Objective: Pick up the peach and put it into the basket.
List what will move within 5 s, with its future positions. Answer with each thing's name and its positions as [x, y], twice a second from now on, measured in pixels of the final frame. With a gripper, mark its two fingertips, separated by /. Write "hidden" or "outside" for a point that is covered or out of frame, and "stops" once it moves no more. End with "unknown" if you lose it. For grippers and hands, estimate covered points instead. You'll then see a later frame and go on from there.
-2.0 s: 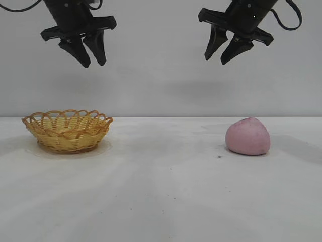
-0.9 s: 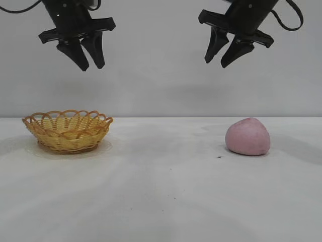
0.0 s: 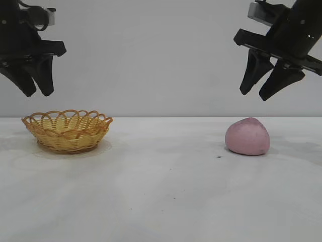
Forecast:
yellow wicker basket: [67, 131] [61, 131] [60, 133] [81, 130] [102, 127] [132, 130] [148, 122] [148, 130] [145, 135] stops
left gripper: [29, 96]/[47, 96] [30, 116]/[48, 117] [29, 118]/[46, 119] [43, 124]/[56, 121] [58, 130]/[66, 123] [84, 137]/[88, 127] [99, 131]/[103, 123] [97, 141]/[103, 131] [95, 144]/[106, 133] [93, 129]/[113, 115] [0, 92]/[18, 91]
right gripper: [243, 94]/[264, 100] [240, 92]/[260, 98] [240, 92]/[259, 98] [239, 92]/[259, 98] [238, 91]/[258, 97] [239, 91]/[258, 97] [236, 89]/[255, 96] [235, 89]/[255, 96] [234, 88]/[254, 95] [233, 88]/[253, 95] [231, 86]/[250, 93]

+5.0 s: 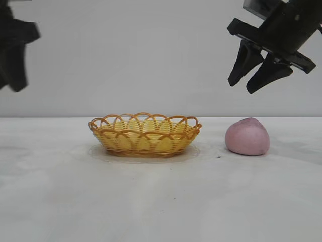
pink peach: [248, 137] [248, 137] [248, 137] [248, 137] [247, 137] [247, 137] [242, 138] [222, 100] [150, 96] [147, 131] [148, 131]
right gripper: [231, 86]/[250, 93] [231, 85]/[249, 92] [230, 84]/[247, 91] [230, 84]/[246, 91] [235, 92]/[251, 99] [246, 109]/[263, 115] [235, 131]/[256, 131] [225, 90]/[235, 88] [152, 86]/[163, 84] [146, 112]/[160, 115] [167, 72]/[189, 78]

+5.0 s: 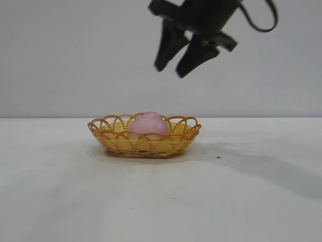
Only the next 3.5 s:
right gripper: [159, 71]/[181, 77] [224, 81]/[245, 87] outside outside outside outside outside outside

